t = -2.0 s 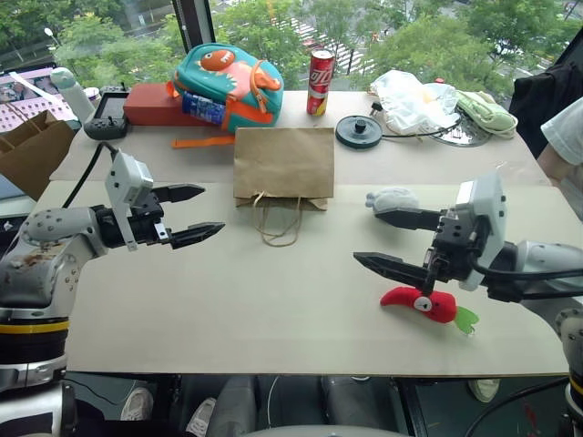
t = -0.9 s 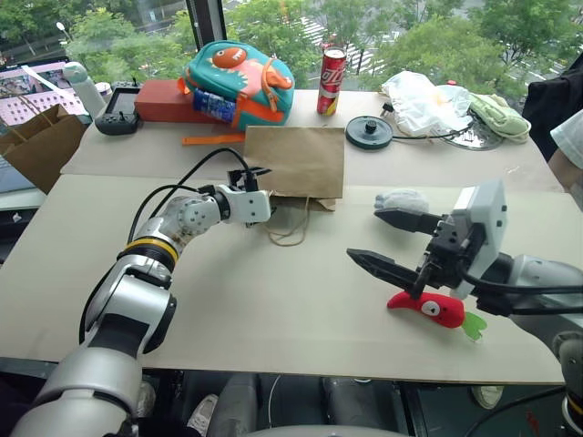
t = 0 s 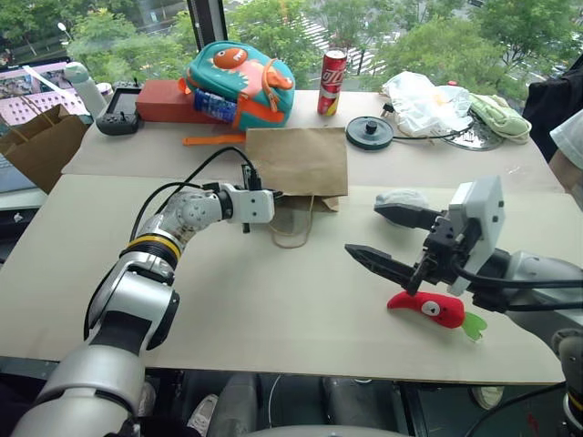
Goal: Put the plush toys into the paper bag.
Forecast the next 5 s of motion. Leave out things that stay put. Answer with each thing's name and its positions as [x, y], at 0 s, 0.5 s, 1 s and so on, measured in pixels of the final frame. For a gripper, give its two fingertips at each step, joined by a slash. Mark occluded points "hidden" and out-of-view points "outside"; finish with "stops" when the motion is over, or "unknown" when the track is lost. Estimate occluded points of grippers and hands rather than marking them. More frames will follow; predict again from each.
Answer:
brown paper bag: [296, 168] [298, 172] [298, 177] [303, 180] stops
pale gray plush toy: [404, 207] [400, 207] [396, 206] [394, 205] [396, 206] [397, 206] [396, 204] [402, 202] [401, 194] [384, 184] [325, 206]
left gripper: [283, 195]/[282, 192] [290, 185]/[289, 181] [288, 181]/[287, 178] [296, 182]/[295, 178] [296, 174]/[295, 170] [293, 164]/[292, 160] [292, 159]/[291, 156] [292, 159]/[291, 156] [292, 159]/[291, 156] [293, 157]/[292, 154] [296, 155]/[295, 151]
right gripper: [344, 246]/[373, 208] [328, 252]/[357, 225] [322, 221]/[328, 219] [302, 208]/[307, 206] [308, 212]/[313, 210] [324, 214]/[329, 212] [356, 212]/[366, 208] [379, 212]/[404, 195] [385, 202]/[409, 188] [372, 198]/[397, 185] [318, 220]/[343, 200]

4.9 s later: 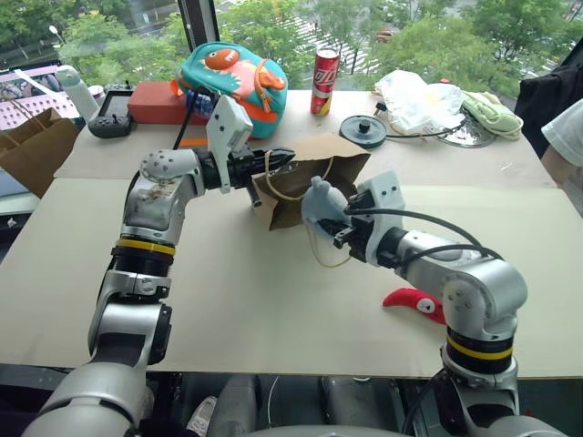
brown paper bag: [308, 179] [296, 179] [296, 184] [295, 187] [294, 197] stops
pale gray plush toy: [325, 208] [325, 200] [322, 188] [316, 189] [295, 196] [290, 195] [286, 196] [283, 191] stops
red chili pepper plush toy: [434, 308] [431, 306] [431, 306] [431, 306] [433, 307] [431, 306] [431, 304] [404, 278] [336, 223] [298, 215] [290, 211]
left gripper: [295, 156]/[294, 152] [300, 153]/[300, 149] [307, 167]/[306, 163] [314, 180]/[314, 177] [314, 183]/[313, 179] [306, 190]/[305, 186] [295, 195]/[294, 192] [293, 182]/[292, 178] [294, 173]/[293, 169] [296, 172]/[295, 168] [298, 175]/[297, 171]
right gripper: [318, 222]/[343, 202] [319, 213]/[340, 193] [314, 203]/[331, 182] [305, 200]/[322, 180] [311, 208]/[341, 185] [372, 262]/[401, 241] [403, 297]/[420, 280] [391, 275]/[403, 264] [328, 220]/[338, 208] [282, 212]/[293, 199] [295, 210]/[318, 185]

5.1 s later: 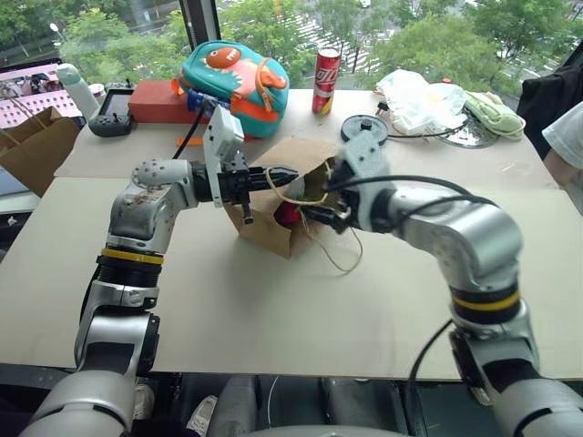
brown paper bag: [291, 195] [290, 196] [290, 196] [298, 198] [307, 201] [315, 206] stops
pale gray plush toy: [287, 190] [286, 191] [286, 191] hidden hidden hidden [318, 207] [320, 206] [321, 206] [319, 206] hidden
left gripper: [299, 176]/[298, 172] [300, 177]/[299, 173] [300, 177]/[299, 173] [304, 172]/[303, 168] [307, 168]/[307, 164] [309, 170]/[307, 165] [307, 178]/[301, 165] [285, 173]/[272, 152] [258, 189]/[240, 172] [271, 221]/[254, 194] [280, 235]/[266, 208]
right gripper: [300, 209]/[326, 181] [308, 249]/[332, 229] [321, 248]/[325, 244] [316, 225]/[321, 222] [312, 202]/[316, 199] [312, 194]/[321, 187] [301, 206]/[330, 180] [320, 201]/[351, 173] [335, 217]/[347, 200] [319, 228]/[327, 219] [305, 225]/[312, 219]

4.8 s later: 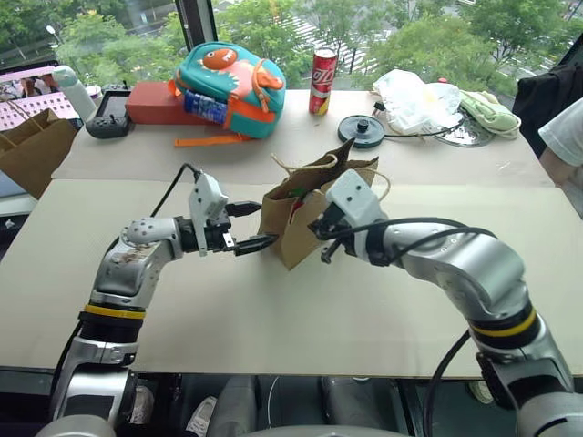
brown paper bag: [316, 204] [318, 205] [320, 207] [322, 208] [322, 202] [317, 201] [313, 214] [311, 229] [312, 234] [311, 236] [316, 239]
red chili pepper plush toy: [299, 211] hidden hidden hidden hidden hidden hidden hidden hidden [287, 244] hidden
left gripper: [279, 237]/[262, 206] [283, 232]/[270, 211] [287, 228]/[279, 217] [290, 224]/[286, 221] [290, 219]/[286, 216] [282, 210]/[279, 208] [275, 208]/[272, 204] [270, 224]/[267, 221] [269, 235]/[266, 231] [275, 251]/[263, 227] [293, 248]/[281, 229]
right gripper: [308, 227]/[314, 221] [302, 222]/[308, 217] [296, 216]/[301, 212] [291, 212]/[296, 209] [304, 211]/[309, 207] [344, 210]/[347, 207] [377, 210]/[380, 207] [397, 191]/[400, 187] [393, 191]/[395, 188] [389, 194]/[391, 191] [388, 194]/[391, 191]

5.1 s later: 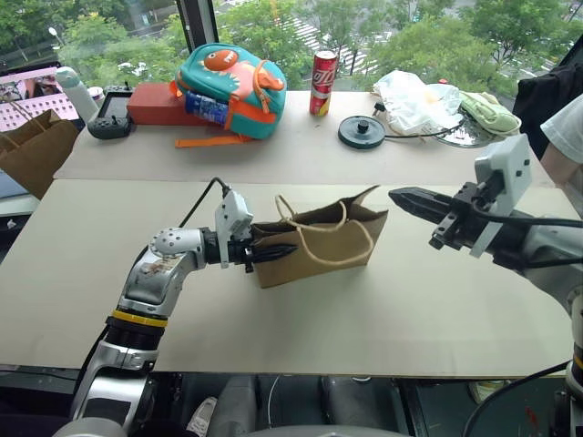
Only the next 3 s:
brown paper bag: [317, 239] [314, 242] [307, 221] [304, 258] stops
left gripper: [298, 247]/[285, 229] [295, 240]/[291, 237] [280, 221]/[277, 218] [277, 249]/[274, 246] [265, 249]/[261, 229] [253, 249]/[247, 213] [234, 248]/[231, 206]
right gripper: [388, 194]/[391, 191] [389, 194]/[391, 191] [411, 187]/[414, 184] [400, 217]/[402, 214] [400, 220]/[401, 217] stops

